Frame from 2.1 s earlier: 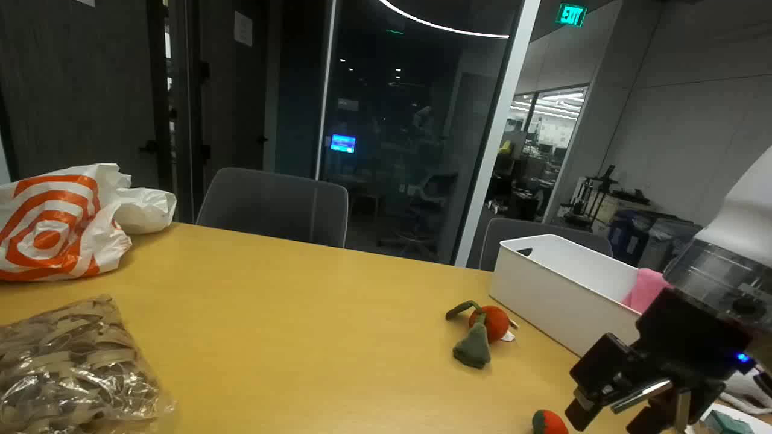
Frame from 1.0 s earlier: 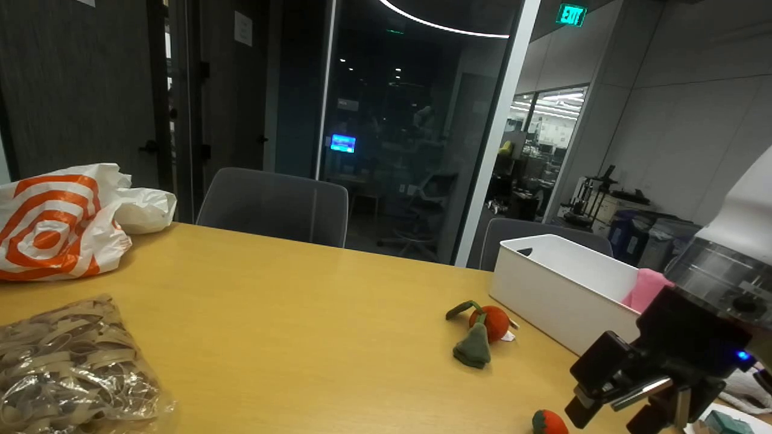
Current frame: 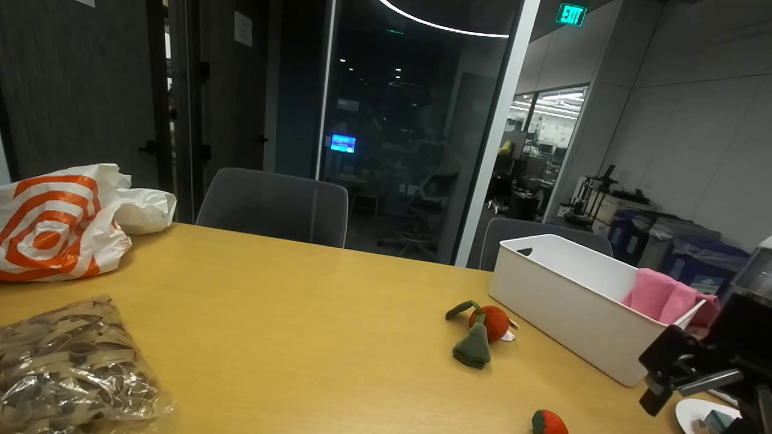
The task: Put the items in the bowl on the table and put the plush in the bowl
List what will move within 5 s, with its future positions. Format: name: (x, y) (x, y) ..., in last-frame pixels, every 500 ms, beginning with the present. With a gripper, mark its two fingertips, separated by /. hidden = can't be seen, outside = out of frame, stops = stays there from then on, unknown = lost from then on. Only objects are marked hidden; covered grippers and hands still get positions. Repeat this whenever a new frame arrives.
black bowl: hidden hidden hidden hidden hidden (671, 431) (636, 426) (628, 425) (628, 421) stops
gripper: outside/(651, 413) outside outside outside outside (609, 420)/(608, 419) (573, 407)/(570, 405) (581, 418)/(551, 402) (620, 393)/(566, 367) (662, 395)/(603, 360) (687, 418)/(621, 381)

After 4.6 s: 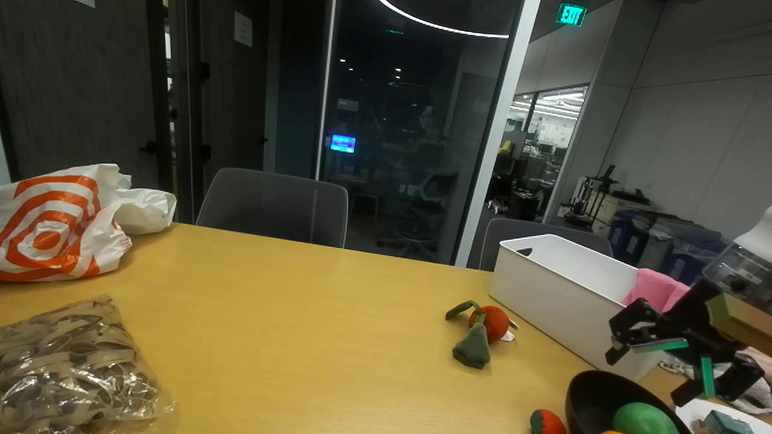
green toy fruit: (644, 428) (643, 427) (642, 426) (640, 423) (635, 390) (601, 351) (549, 364) (528, 384) (519, 400) (510, 415) (505, 411)
orange toy fruit: (613, 433) (618, 433) (623, 433) (629, 433) stops
gripper: (673, 399)/(611, 363) (690, 425)/(622, 388) outside/(616, 411) outside/(612, 418) (665, 414)/(609, 390) (629, 351)/(581, 331) (562, 360)/(519, 352) (545, 394)/(499, 394) (583, 384)/(535, 367) (668, 402)/(609, 383) (685, 425)/(621, 408)

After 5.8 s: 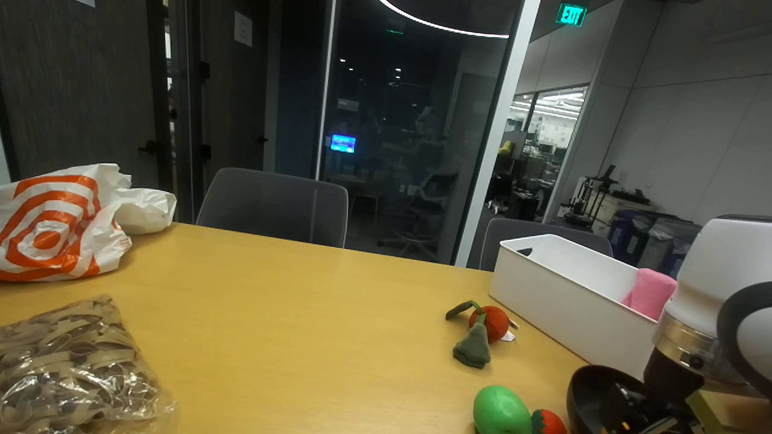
green toy fruit: (502, 414) (506, 416) (489, 413) (491, 413) (503, 411) (476, 423) hidden hidden hidden hidden hidden
orange toy fruit: (632, 433) (632, 433) (629, 417) (608, 369) (564, 345) (519, 362) (534, 352) (562, 352) (589, 364) (616, 377) (646, 390)
gripper: outside outside (655, 431)/(605, 424) (632, 363)/(586, 355) (579, 340)/(538, 340) (558, 347)/(513, 348) (552, 361)/(507, 359) (544, 341)/(499, 341) (541, 345)/(496, 346) (532, 316)/(489, 316) (500, 312)/(460, 310)

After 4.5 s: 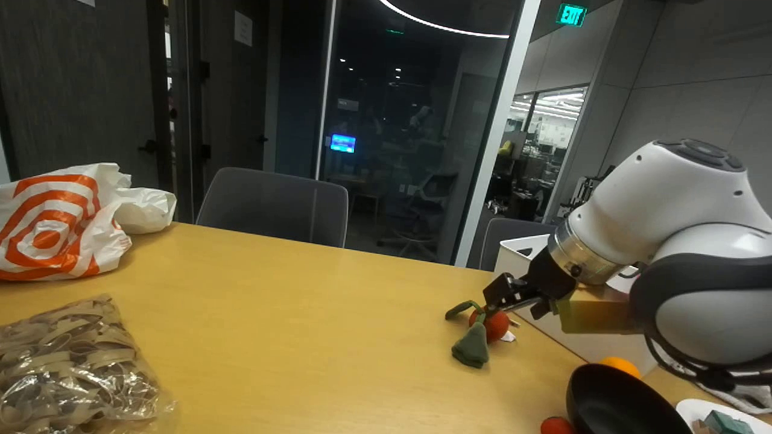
orange toy fruit: (618, 377) (646, 390) (651, 401) hidden hidden hidden hidden hidden hidden hidden hidden
red plush with green leaves: (481, 332) (481, 332) (481, 332) (481, 332) (481, 332) (477, 333) (472, 329) (492, 316) (540, 318) (590, 336) (608, 363)
gripper: (531, 314)/(489, 314) (497, 313)/(457, 311) (487, 330)/(447, 322) (502, 331)/(460, 325) (493, 337)/(451, 332) (477, 341)/(449, 337) (465, 336)/(459, 335) (477, 309)/(472, 308) (531, 309)/(527, 307) (589, 323)/(584, 320) (590, 351)/(585, 347)

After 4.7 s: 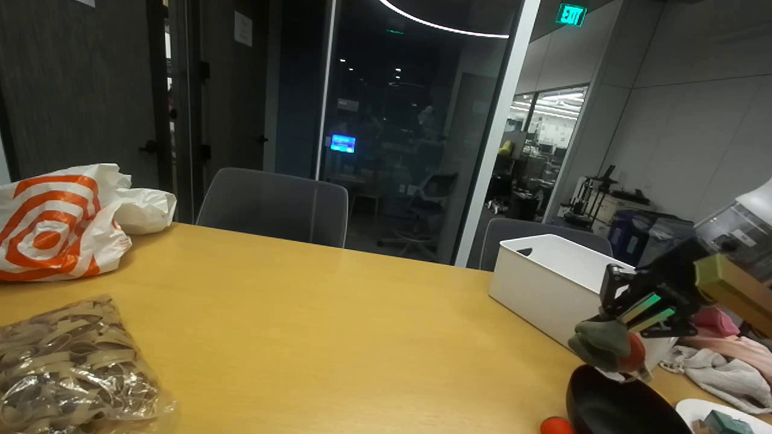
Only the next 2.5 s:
red plush with green leaves: (609, 347) (607, 376) (601, 402) (586, 405) stops
gripper: (598, 333)/(593, 329) (587, 376)/(582, 372) (599, 399)/(590, 392) (631, 402)/(591, 375) (725, 408)/(656, 377) unknown

